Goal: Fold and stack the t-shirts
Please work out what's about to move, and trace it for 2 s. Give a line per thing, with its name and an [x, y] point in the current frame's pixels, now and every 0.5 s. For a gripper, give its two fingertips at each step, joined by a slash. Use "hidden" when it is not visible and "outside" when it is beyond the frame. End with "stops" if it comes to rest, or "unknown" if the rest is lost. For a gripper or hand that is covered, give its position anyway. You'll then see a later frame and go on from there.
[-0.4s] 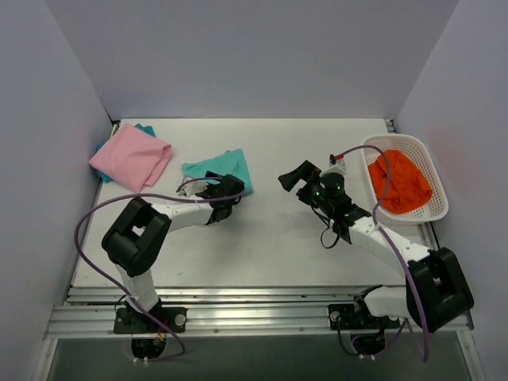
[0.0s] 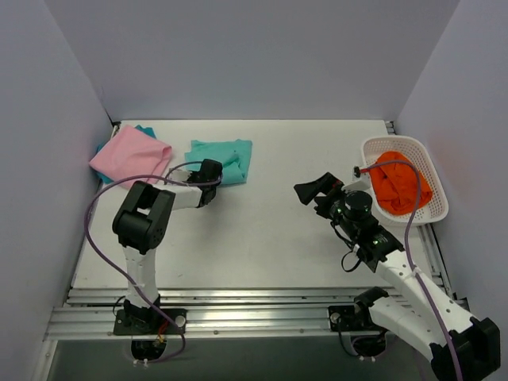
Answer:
teal t-shirt: [221, 162] [210, 130] [166, 138] [124, 158] [125, 169]
robot's left gripper: [210, 177]/[210, 177] [192, 116]/[192, 116] [146, 128]/[146, 127] [84, 152]/[100, 132] [106, 173]/[122, 156]
robot's right gripper: [295, 185]/[313, 196] [296, 193]/[314, 203] [291, 201]/[310, 209] [287, 205]/[306, 213] [287, 205]/[306, 213]

